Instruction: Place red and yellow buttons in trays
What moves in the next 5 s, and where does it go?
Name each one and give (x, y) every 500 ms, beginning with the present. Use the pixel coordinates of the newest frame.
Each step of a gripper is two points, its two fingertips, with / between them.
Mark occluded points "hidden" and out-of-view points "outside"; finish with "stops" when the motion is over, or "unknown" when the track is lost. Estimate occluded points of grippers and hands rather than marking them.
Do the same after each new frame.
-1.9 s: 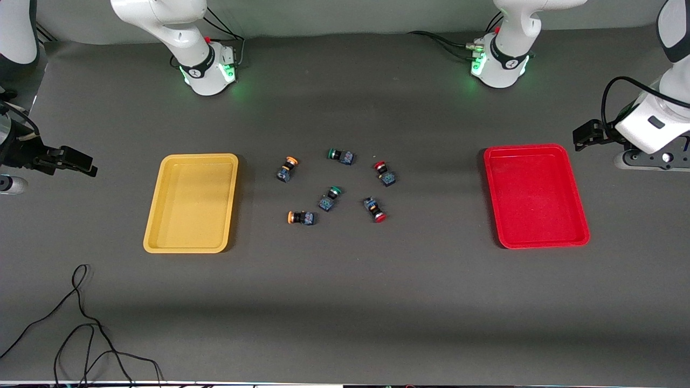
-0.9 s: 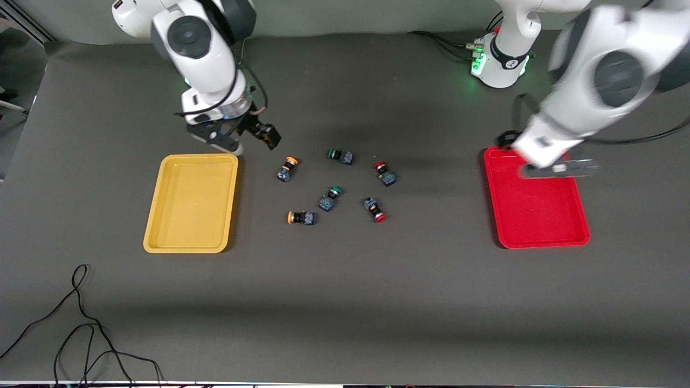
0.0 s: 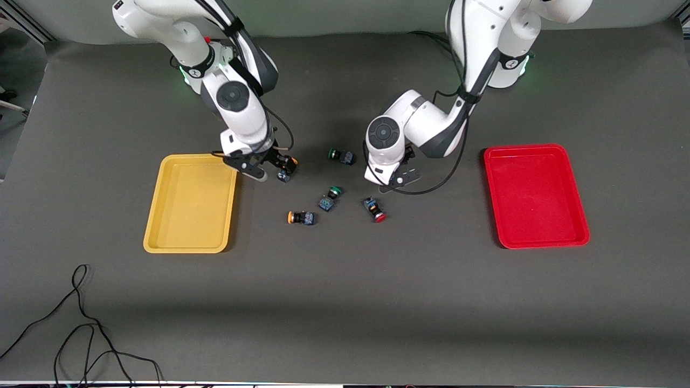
yellow-capped push button: (287, 168) (287, 168) (287, 167) (244, 166) (183, 186) (154, 204) (174, 217) (176, 218) (176, 218) hidden (176, 218)
robot's left gripper: (378, 173)/(403, 161) (376, 175)/(393, 166) (391, 166)/(400, 162) (496, 163)/(508, 161) (514, 165)/(525, 163) (507, 169)/(525, 165) (490, 174)/(524, 170) (404, 200)/(434, 190) (358, 212)/(383, 199) (362, 213)/(380, 204) (382, 206)/(391, 201)
robot's right gripper: (264, 163)/(288, 174) (271, 171)/(291, 179) (278, 175)/(286, 179) (237, 178)/(248, 180) (145, 203)/(157, 203) (158, 216)/(168, 215) (164, 223)/(177, 223) (145, 227)/(174, 225) (173, 217)/(204, 220) (235, 201)/(261, 218) (288, 203)/(299, 230)

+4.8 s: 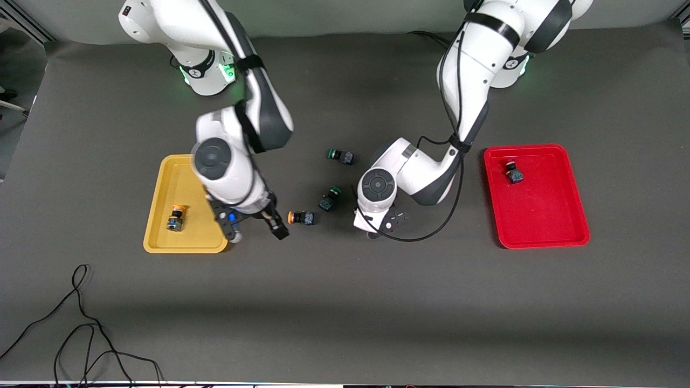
yellow-capped push button: (301, 218) (301, 218) hidden hidden hidden (227, 225) (165, 219) (180, 210) (193, 213) (205, 216) (207, 217)
robot's left gripper: (369, 210)/(378, 206) (436, 195)/(448, 192) (528, 201)/(540, 200) (547, 208)/(559, 208) (541, 204)/(571, 206) (552, 196)/(590, 198) (556, 193)/(597, 195) (566, 181)/(610, 181) (569, 157)/(616, 157) (561, 155)/(607, 156) (558, 140)/(602, 142)
robot's right gripper: (269, 205)/(284, 232) (298, 202)/(306, 229) (301, 205)/(308, 231) (306, 213)/(310, 225) (297, 210)/(302, 221) (238, 207)/(250, 215) (161, 207)/(175, 206) (183, 201)/(196, 199) (201, 210)/(214, 207) (184, 215)/(211, 209) (149, 207)/(181, 204)

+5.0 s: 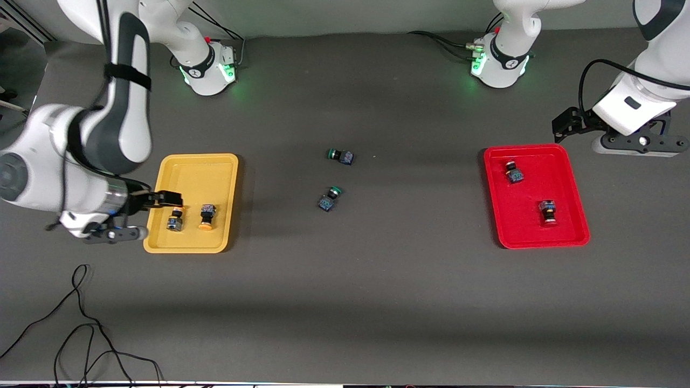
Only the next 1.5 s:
robot's right gripper: (148, 207)/(180, 204) (117, 198)/(154, 198) (84, 190)/(119, 194) (64, 182)/(100, 186)

